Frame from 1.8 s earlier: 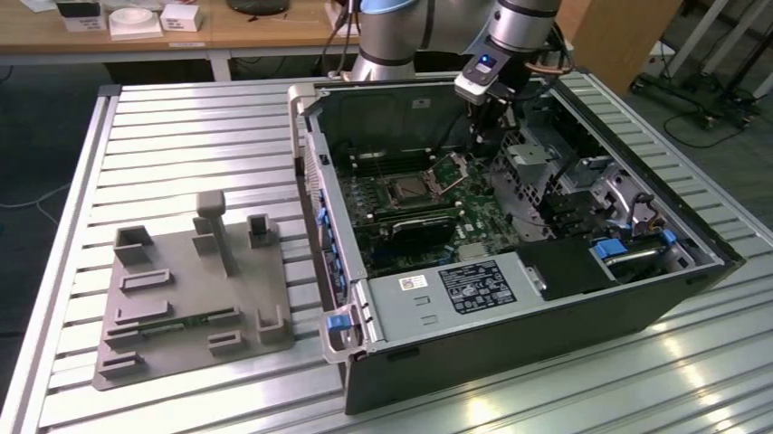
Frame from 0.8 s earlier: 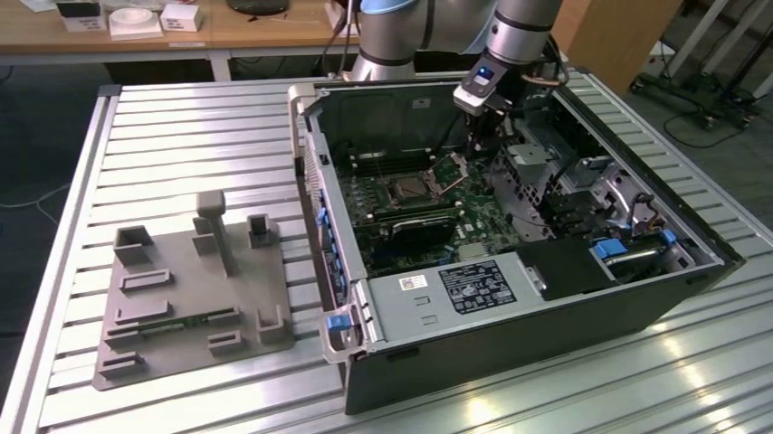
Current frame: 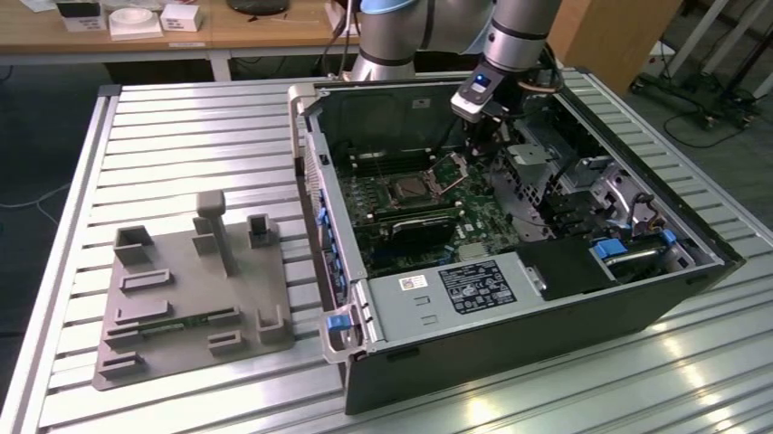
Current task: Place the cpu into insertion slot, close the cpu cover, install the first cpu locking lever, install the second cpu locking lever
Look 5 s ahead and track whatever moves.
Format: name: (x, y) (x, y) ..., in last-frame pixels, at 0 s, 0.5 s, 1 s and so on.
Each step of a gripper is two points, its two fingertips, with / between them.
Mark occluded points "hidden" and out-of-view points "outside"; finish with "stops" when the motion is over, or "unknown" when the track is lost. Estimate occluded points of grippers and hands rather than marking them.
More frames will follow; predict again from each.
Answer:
gripper: (470, 166)/(470, 166) (467, 167)/(467, 167) (465, 167)/(465, 167) (463, 167)/(463, 167) (462, 167)/(461, 166) (459, 167)/(459, 167) (456, 167)/(456, 167) (452, 167)/(452, 167) (449, 168)/(449, 168) stops

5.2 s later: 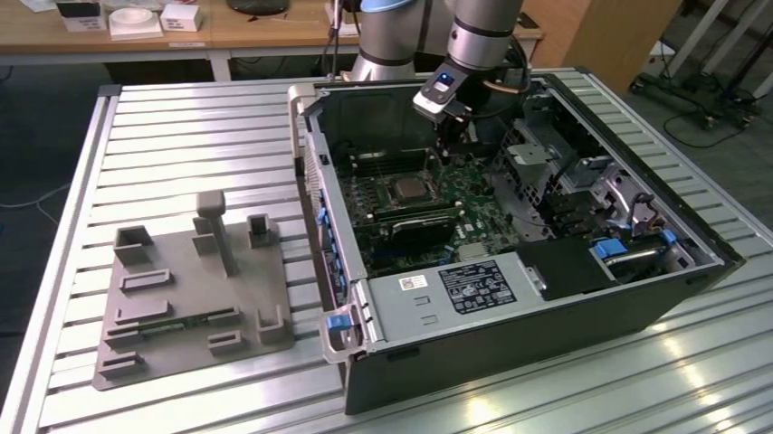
metal CPU socket cover: (434, 168) (434, 168) (434, 168) (431, 168) (429, 168) (427, 169) (425, 170) (420, 173) (416, 177) (414, 180) (413, 183)
gripper: (443, 168)/(443, 168) (442, 168)/(442, 168) (442, 168)/(442, 168) (441, 168)/(441, 168) (437, 169)/(437, 169) (429, 170)/(429, 170) (421, 172)/(421, 172) (410, 176)/(410, 176) (402, 179)/(401, 179) (401, 183)/(401, 183) (399, 187)/(399, 186)

